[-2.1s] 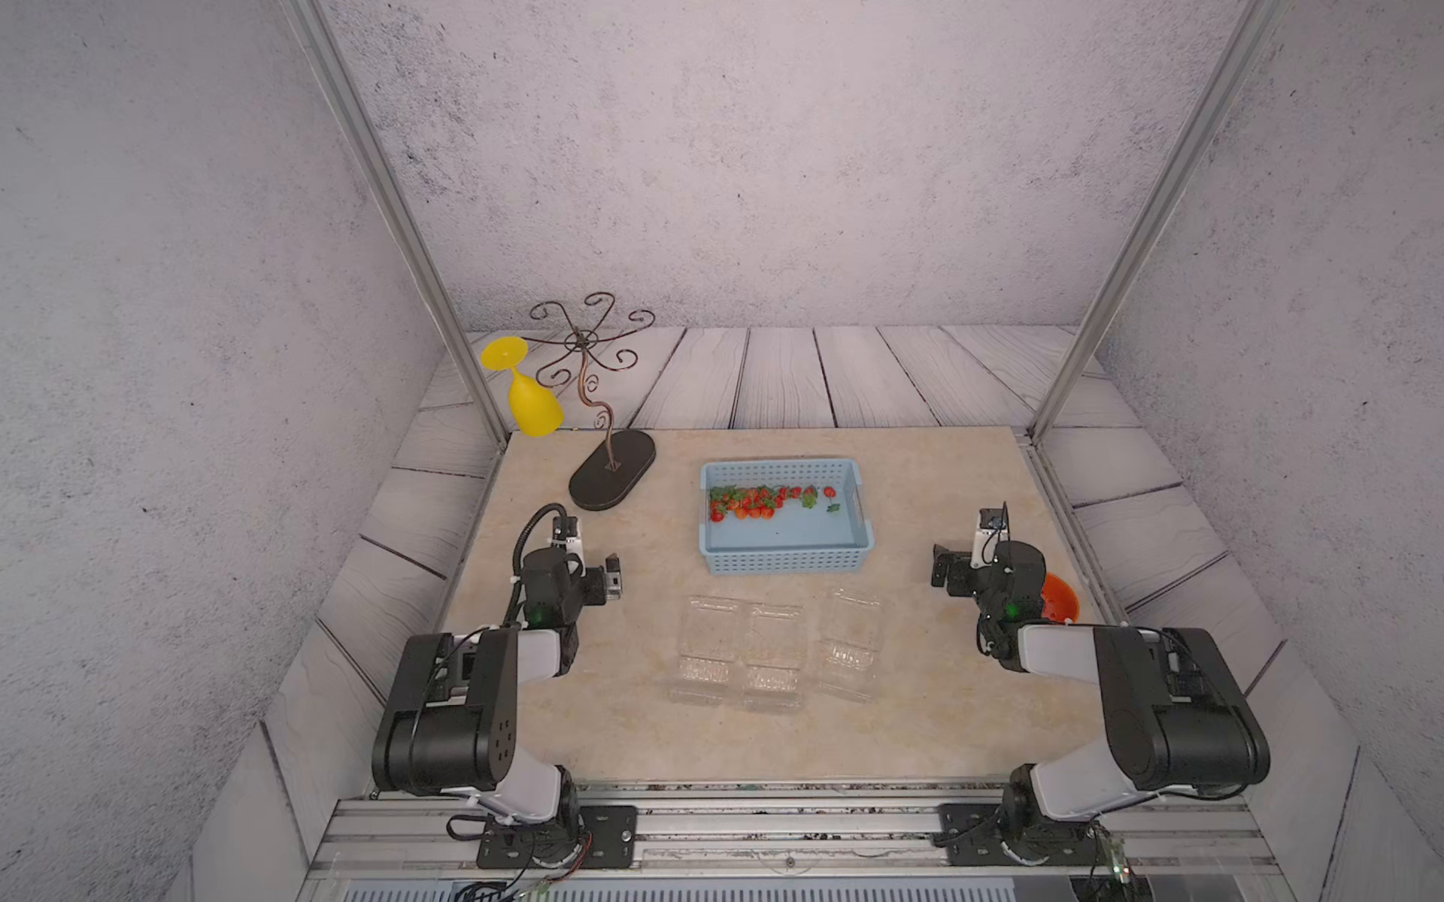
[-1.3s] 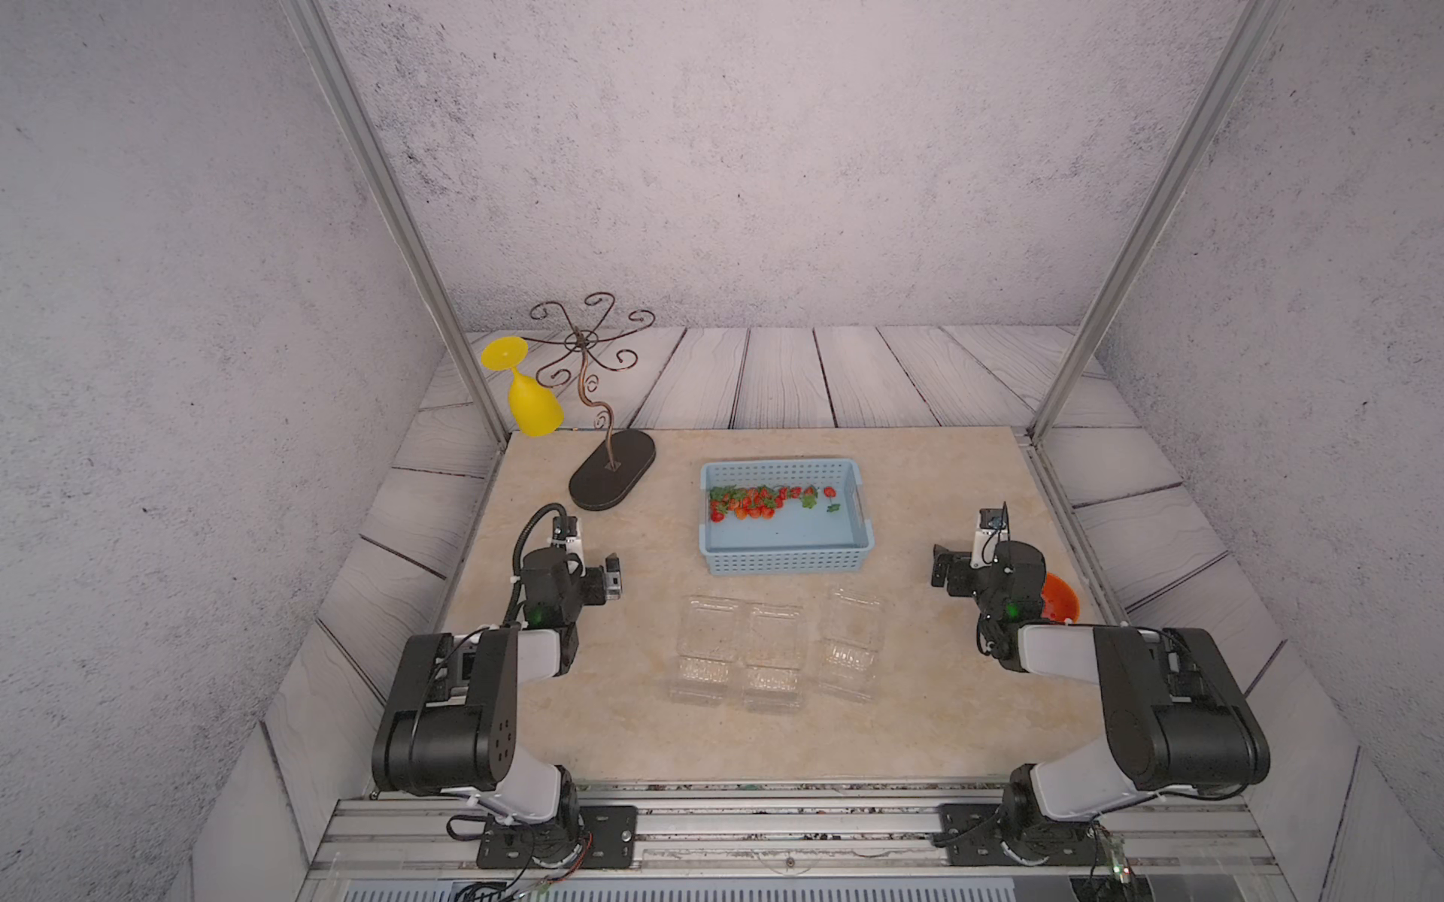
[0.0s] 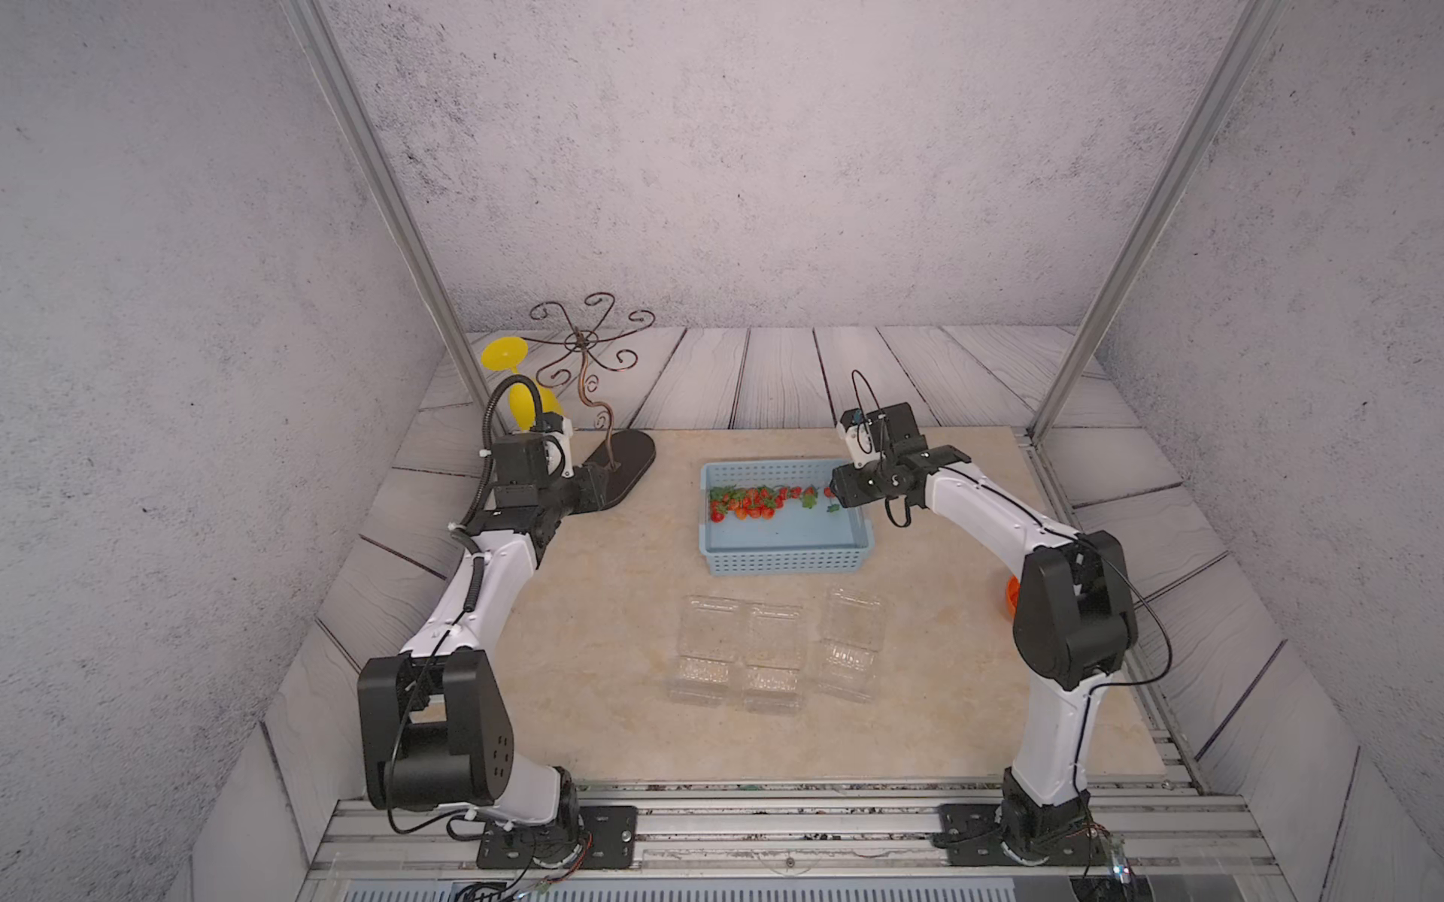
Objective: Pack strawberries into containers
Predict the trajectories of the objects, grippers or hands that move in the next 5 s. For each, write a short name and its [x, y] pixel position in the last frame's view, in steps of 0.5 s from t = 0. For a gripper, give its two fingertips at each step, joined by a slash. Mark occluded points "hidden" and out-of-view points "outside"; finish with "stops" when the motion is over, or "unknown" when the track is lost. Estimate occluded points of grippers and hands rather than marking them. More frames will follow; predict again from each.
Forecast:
red strawberry: [783, 494] [783, 494] [783, 494] [779, 494] [776, 496] [779, 495] [787, 489] [818, 553] [856, 647] [841, 667] [834, 661]
robot's left gripper: [579, 477]/[604, 474] [620, 495]/[642, 495] [624, 498]/[645, 497] [625, 500]/[646, 500] [627, 501]/[648, 500] [628, 500]/[649, 500] [631, 500]/[652, 500] [640, 498]/[660, 498] [655, 500]/[676, 502] stops
robot's right gripper: [833, 487]/[860, 480] [798, 482]/[819, 480] [781, 479]/[799, 477] [773, 482]/[788, 481] [772, 486]/[780, 486] [778, 495]/[779, 495] [785, 476]/[786, 476] [821, 513]/[822, 512] [856, 636]/[857, 635] [835, 648]/[858, 642] [806, 528]/[833, 520]

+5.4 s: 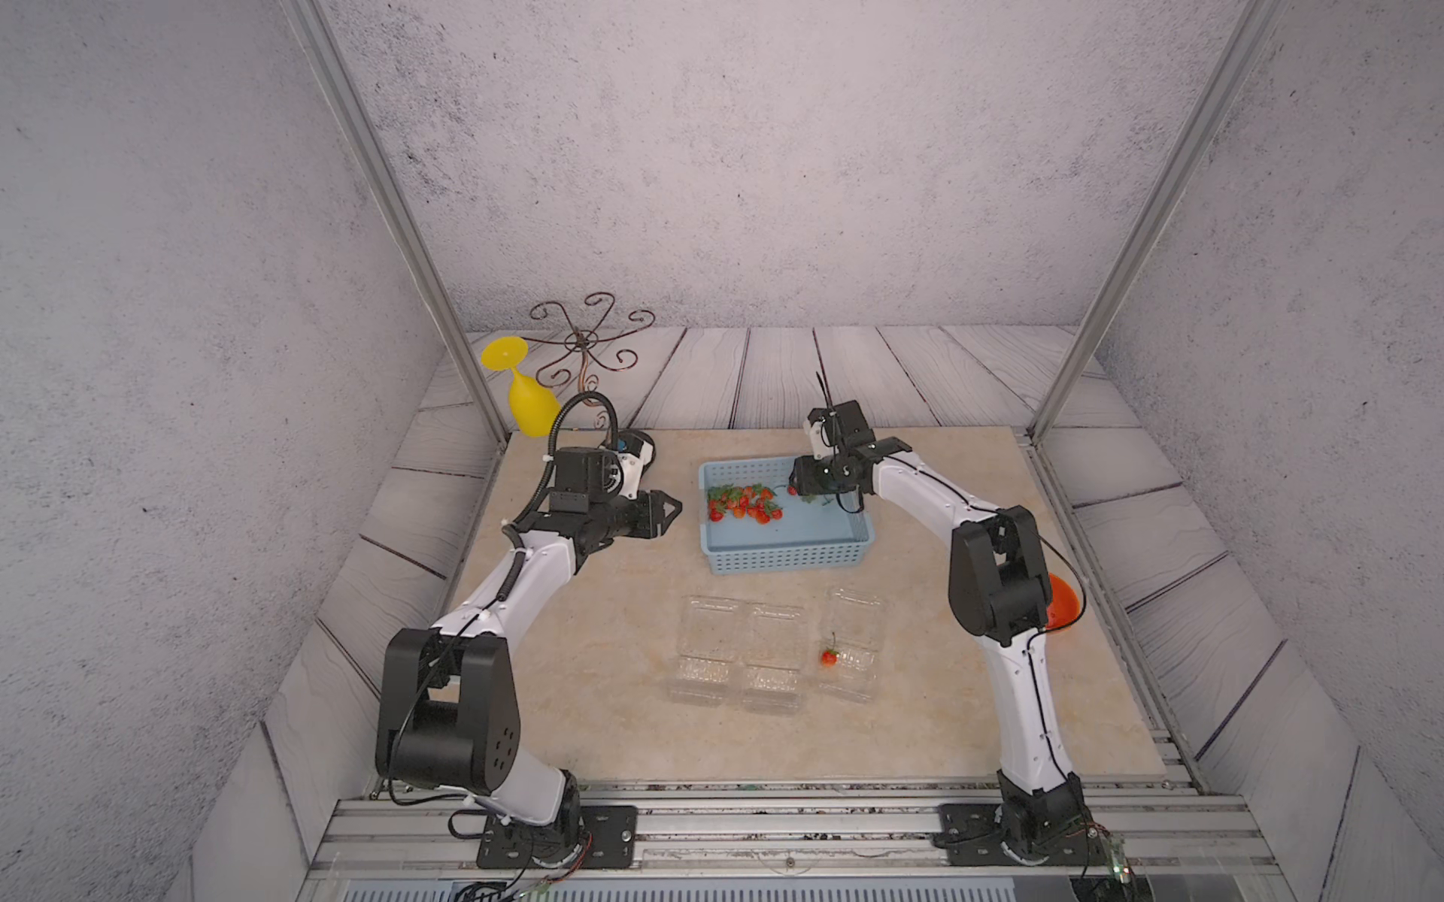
red strawberry: [767, 496] [767, 496] [767, 496] [767, 496] [767, 496] [772, 501] [810, 505] [848, 647] [851, 667] stops
robot's right gripper: [789, 481]/[811, 480] [774, 478]/[793, 478] [771, 484]/[788, 484] [769, 480]/[779, 481] [770, 482]/[779, 483] [777, 497]/[778, 497] [819, 495]/[820, 495] [858, 629]/[859, 629] [851, 653]/[875, 648] [808, 510]/[832, 503] [785, 511]/[806, 503]

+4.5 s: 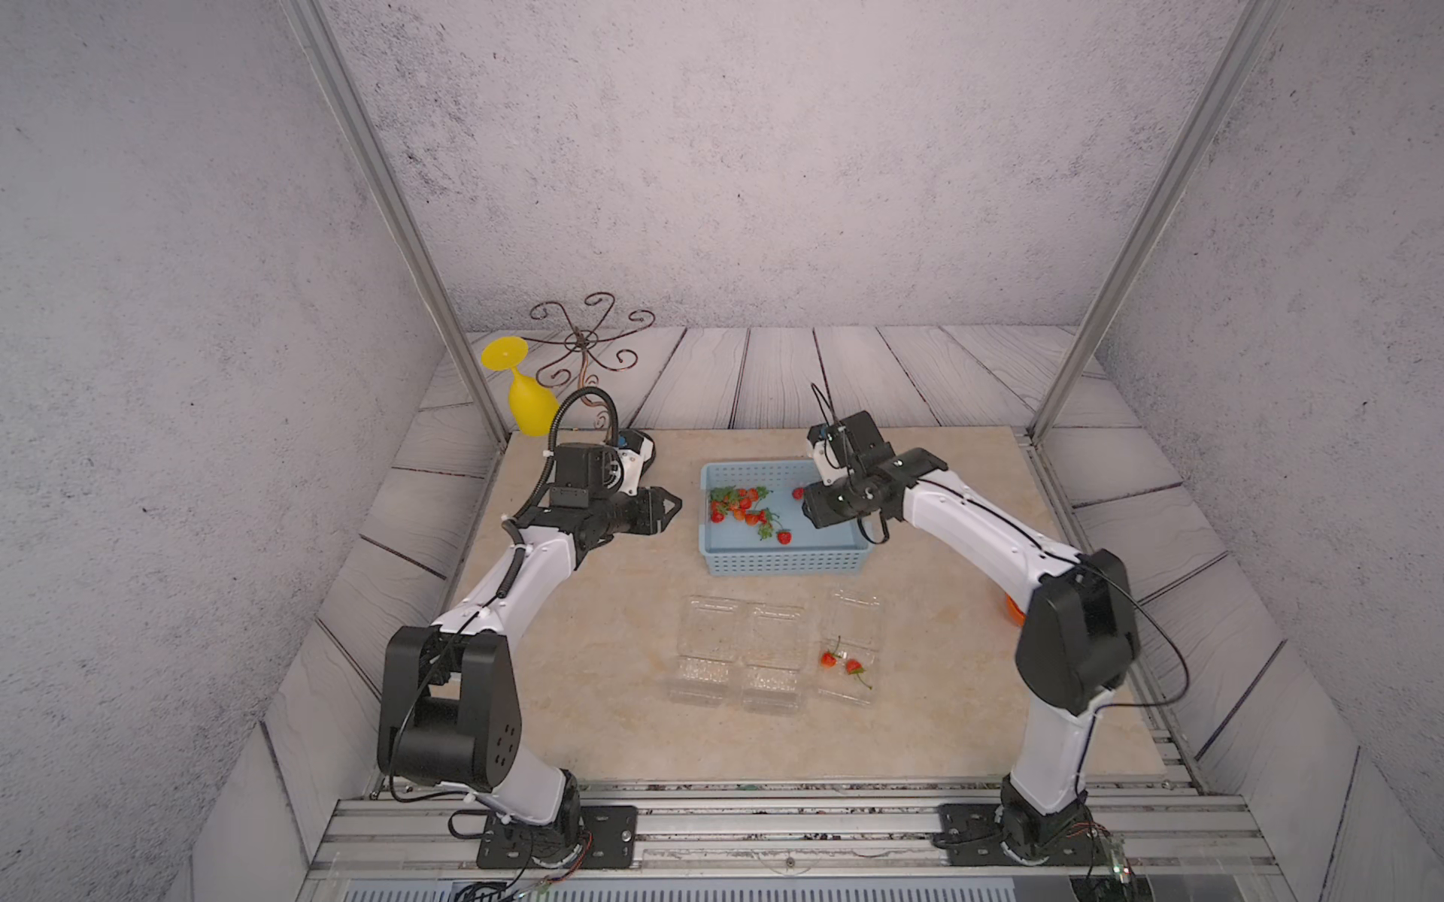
red strawberry: [783, 534] [783, 534] [783, 534] [783, 534] hidden hidden [828, 547] [837, 646] [837, 672] stops
robot's right gripper: [808, 510]/[832, 503] [785, 511]/[806, 503] [772, 531]/[790, 523] [778, 518]/[780, 517] [789, 520]/[789, 520] [797, 524]/[798, 524] [850, 561]/[851, 561] [857, 673]/[863, 671] [825, 572]/[850, 563] [798, 489]/[822, 490] [779, 498]/[801, 502]

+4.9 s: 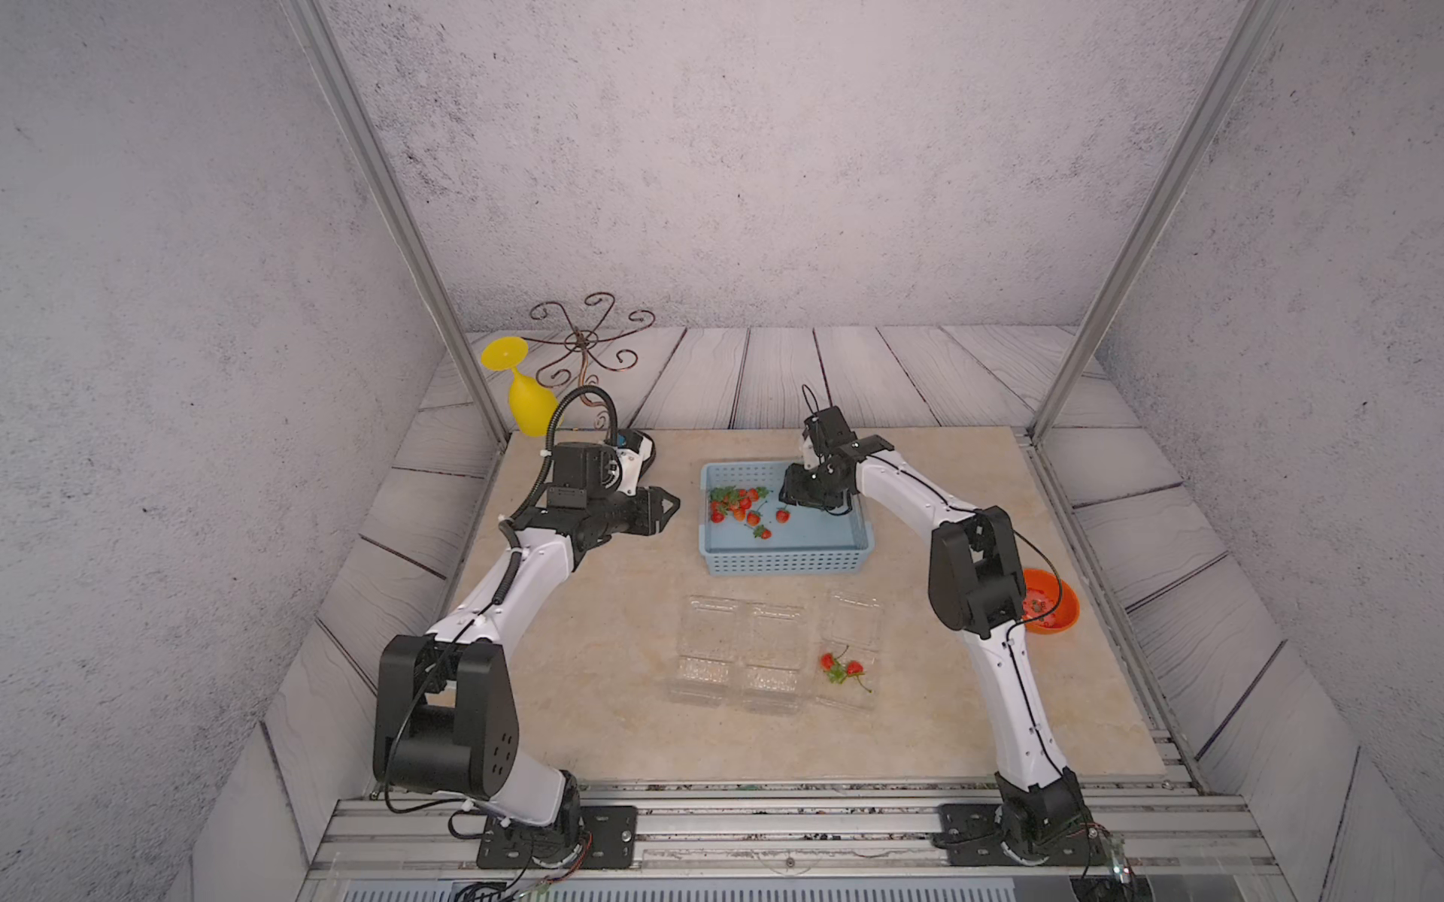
red strawberry: [783, 514] [784, 514] [792, 512] [803, 516] [848, 611] [846, 663] [844, 695] stops
robot's right gripper: [781, 496]/[803, 500] [776, 499]/[795, 504] [779, 500]/[782, 501] [790, 504]/[790, 504] [830, 593]/[830, 593] [840, 669]/[853, 667] [810, 555]/[831, 550] [761, 512]/[785, 505] [755, 527]/[778, 515] [746, 533]/[765, 523] [759, 534]/[768, 529]

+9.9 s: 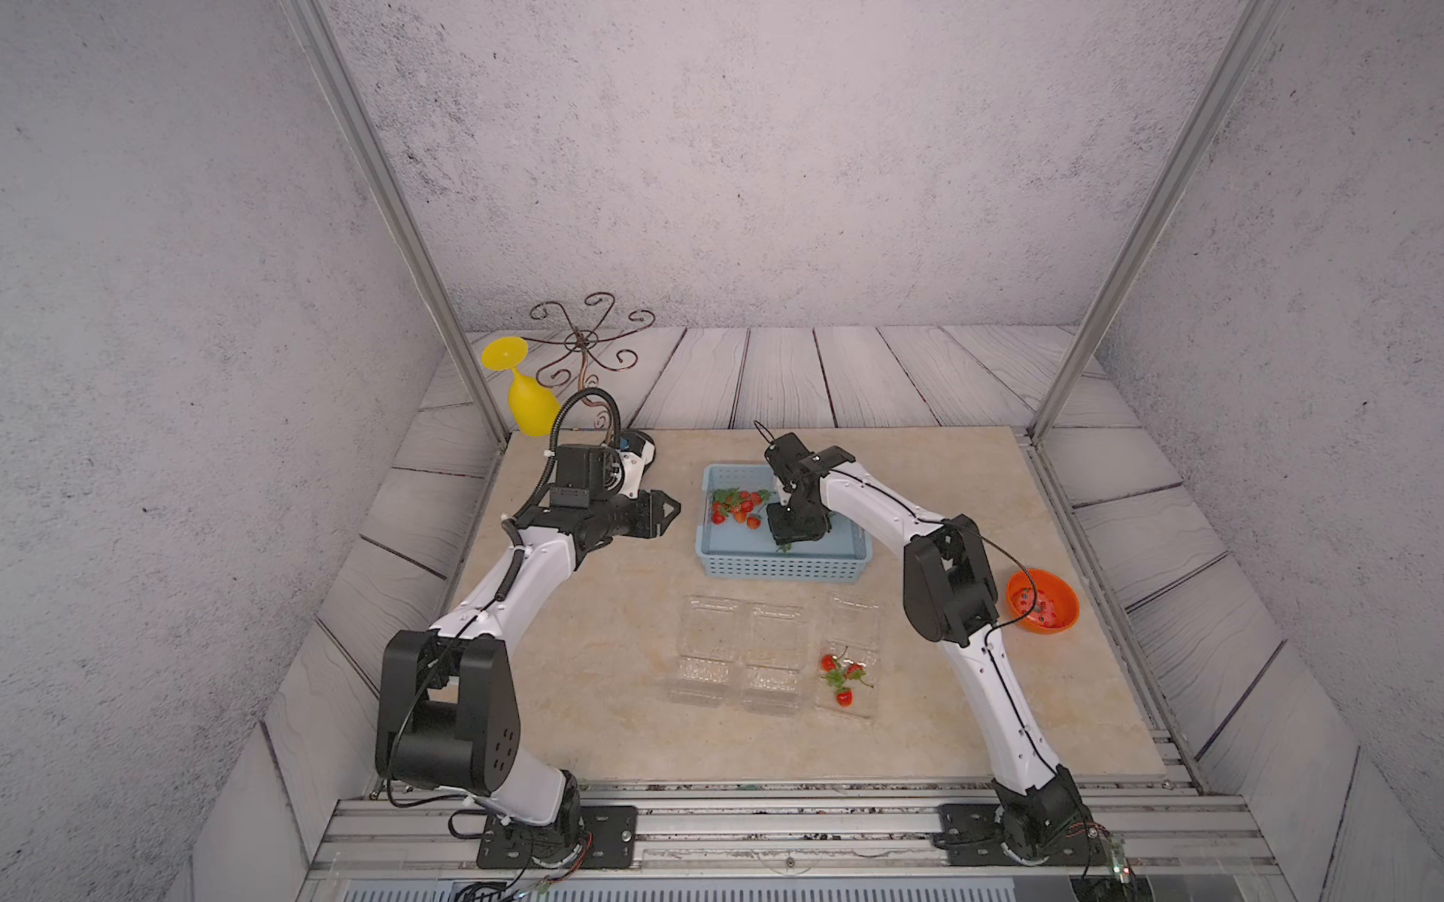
red strawberry: [785, 543] [787, 542] [805, 538] [842, 623] [860, 686] [860, 694] stops
robot's right gripper: [778, 541]/[798, 538] [782, 537]/[793, 536] [793, 513]/[803, 511] [841, 608]/[853, 605] [847, 665]/[872, 656] [820, 521]/[846, 516] [818, 487]/[838, 483] [817, 489]/[833, 486] [817, 493]/[825, 492] [817, 500]/[828, 498] [820, 510]/[840, 505]

